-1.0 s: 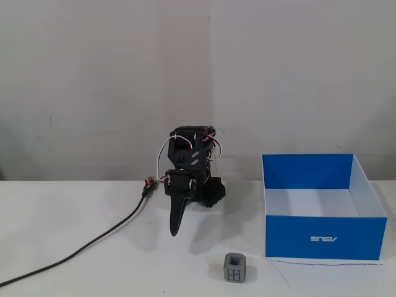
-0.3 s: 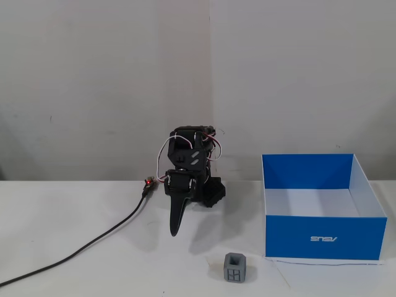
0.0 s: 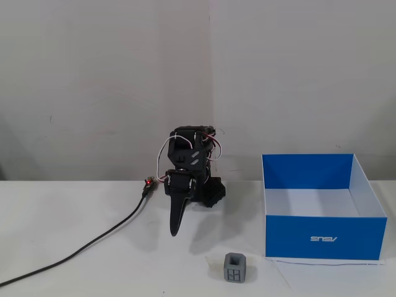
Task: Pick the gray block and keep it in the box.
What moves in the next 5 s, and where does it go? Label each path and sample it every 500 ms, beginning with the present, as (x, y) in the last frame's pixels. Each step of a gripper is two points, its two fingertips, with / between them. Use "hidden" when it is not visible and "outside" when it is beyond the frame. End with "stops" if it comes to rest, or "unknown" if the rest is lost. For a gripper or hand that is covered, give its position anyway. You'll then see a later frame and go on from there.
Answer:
black gripper: (173, 235)/(175, 232) (173, 235)/(175, 232) (173, 235)/(175, 232) (178, 235)/(179, 232) (183, 223)/(184, 220) (194, 211)/(194, 209) (208, 225)/(210, 221) (222, 240)/(228, 230) (227, 259)/(233, 242) (231, 272)/(236, 254) (233, 283)/(235, 266)

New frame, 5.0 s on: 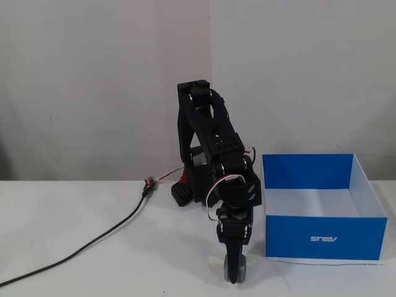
gray block: (235, 268) (232, 264) (245, 235) (294, 191) hidden hidden hidden hidden hidden hidden hidden
black gripper: (233, 283)/(235, 266) (231, 279)/(232, 268) (247, 248)/(244, 241) (301, 202)/(290, 198) (320, 194)/(302, 189) (329, 196)/(304, 190) (260, 209)/(250, 204) (196, 229)/(196, 226) (178, 241)/(180, 238) (180, 238)/(182, 235) (181, 236)/(182, 233)

